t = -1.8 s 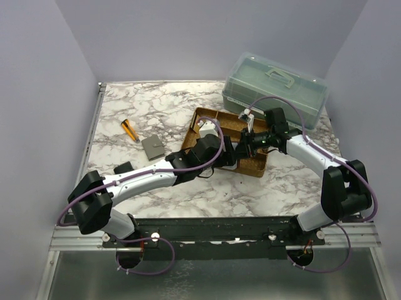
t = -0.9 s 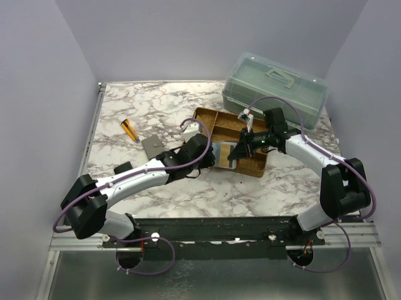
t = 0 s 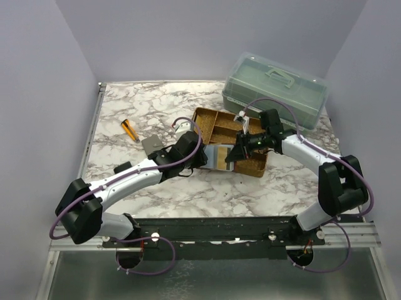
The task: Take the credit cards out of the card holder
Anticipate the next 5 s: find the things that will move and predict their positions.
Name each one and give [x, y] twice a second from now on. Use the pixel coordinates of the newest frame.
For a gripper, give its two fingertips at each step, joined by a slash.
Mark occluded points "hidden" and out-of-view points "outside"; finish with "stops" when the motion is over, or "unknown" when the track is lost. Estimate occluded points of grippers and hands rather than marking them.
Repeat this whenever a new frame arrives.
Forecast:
brown card holder: [216, 157] [212, 163] [209, 172] [207, 174] [206, 175] [206, 175] [206, 175] [206, 178] stops
gold card with black stripe: [224, 157] [220, 164] [214, 172] [214, 173] [213, 174] [213, 174] [213, 174] [213, 177] stops
robot's left gripper: [199, 159]/[206, 157] [193, 158]/[203, 155] [206, 150]/[215, 148] [205, 173]/[212, 170] [205, 172]/[211, 169] [206, 173]/[211, 170] [205, 172]/[210, 170] [205, 178]/[210, 176] stops
robot's right gripper: [226, 160]/[227, 159] [222, 164]/[223, 163] [217, 172]/[219, 171] [216, 174]/[217, 172] [215, 174]/[216, 173] [215, 175]/[216, 174] [215, 175]/[216, 174] [215, 178]/[216, 178] stops

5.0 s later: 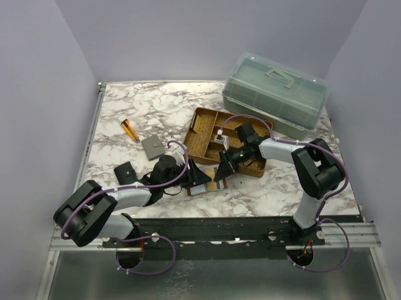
brown card holder: [206, 180] [206, 180] [205, 182] [204, 187] stops
gold card with black stripe: [212, 179] [212, 179] [212, 181] [208, 186] stops
robot's left gripper: [206, 180]/[211, 178] [205, 180]/[210, 179] [205, 182]/[209, 182] [202, 189]/[206, 187] stops

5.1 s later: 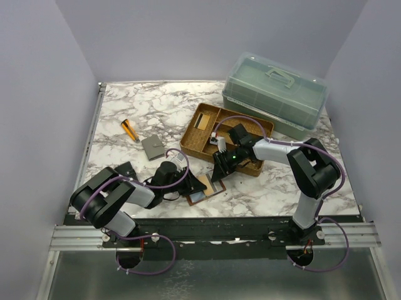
brown card holder: [205, 188] [205, 188] [203, 188] [203, 187] [202, 186] [203, 186] [205, 185] [207, 184] [207, 184] [205, 183] [203, 180]
robot's left gripper: [204, 188]/[206, 186] [204, 188]/[205, 188] [201, 189]/[202, 189] [202, 186]/[202, 186] [203, 187]/[203, 187] [204, 188]/[204, 188] [206, 187]/[206, 187] [208, 184]/[209, 184] [208, 181]/[210, 182] [210, 180]/[210, 180] [200, 177]/[200, 177]

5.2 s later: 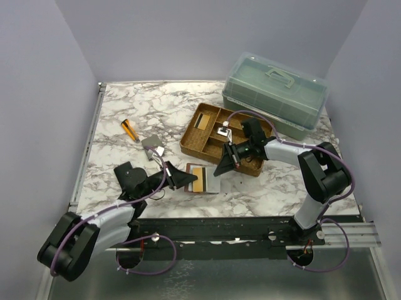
brown card holder: [203, 179] [212, 182] [214, 183] [216, 184] [216, 184] [216, 184] [211, 184] [202, 185] stops
gold card with black stripe: [199, 179] [193, 165] [194, 126] [202, 115] [203, 119] stops
robot's left gripper: [197, 176]/[197, 176] [188, 161]/[188, 161] [191, 115]/[191, 115] [201, 111]/[201, 111] [201, 115]/[203, 115] [194, 108]/[199, 107] [163, 130]/[180, 125] [170, 154]/[181, 150] [179, 164]/[188, 160] [199, 174]/[208, 172] [199, 178]/[206, 176]
robot's right gripper: [214, 174]/[214, 174] [216, 176]/[216, 176] [216, 177]/[216, 177] [216, 177]/[216, 177] [216, 177]/[216, 177] [216, 176]/[216, 176] [209, 175]/[209, 175] [193, 188]/[196, 185] [190, 194]/[191, 190] [204, 189]/[205, 185] [218, 185]/[219, 184]

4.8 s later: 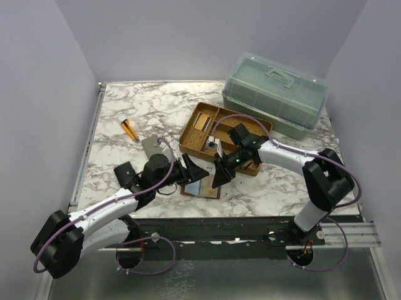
robot's left gripper: [201, 175]/[208, 173] [200, 179]/[206, 177] [200, 183]/[206, 181] [201, 184]/[205, 183] [201, 185]/[203, 184] [201, 185]/[202, 185] [200, 186]/[201, 186] stops
robot's right gripper: [213, 186]/[214, 184] [214, 180]/[216, 179] [214, 178]/[217, 178] [213, 179]/[217, 179] stops

